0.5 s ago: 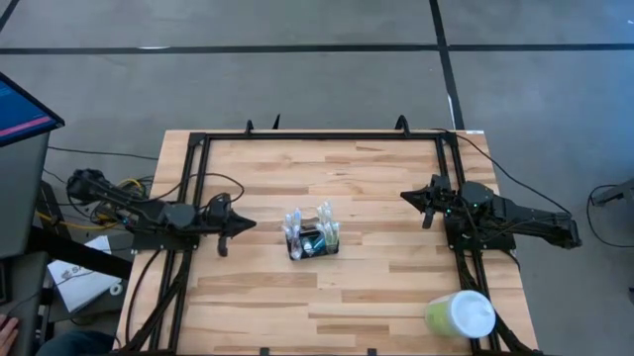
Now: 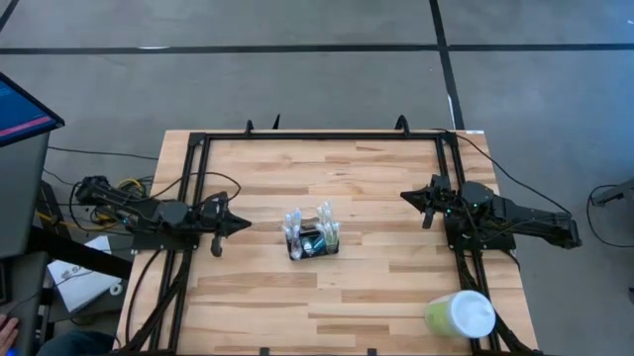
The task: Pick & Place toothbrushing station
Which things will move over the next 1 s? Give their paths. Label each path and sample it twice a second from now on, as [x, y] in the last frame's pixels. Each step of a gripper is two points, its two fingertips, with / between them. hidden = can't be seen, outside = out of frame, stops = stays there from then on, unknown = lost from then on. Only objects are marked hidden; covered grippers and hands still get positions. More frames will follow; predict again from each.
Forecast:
robot's left gripper: [252, 224]/[252, 224] [246, 218]/[246, 218] [247, 211]/[247, 211]

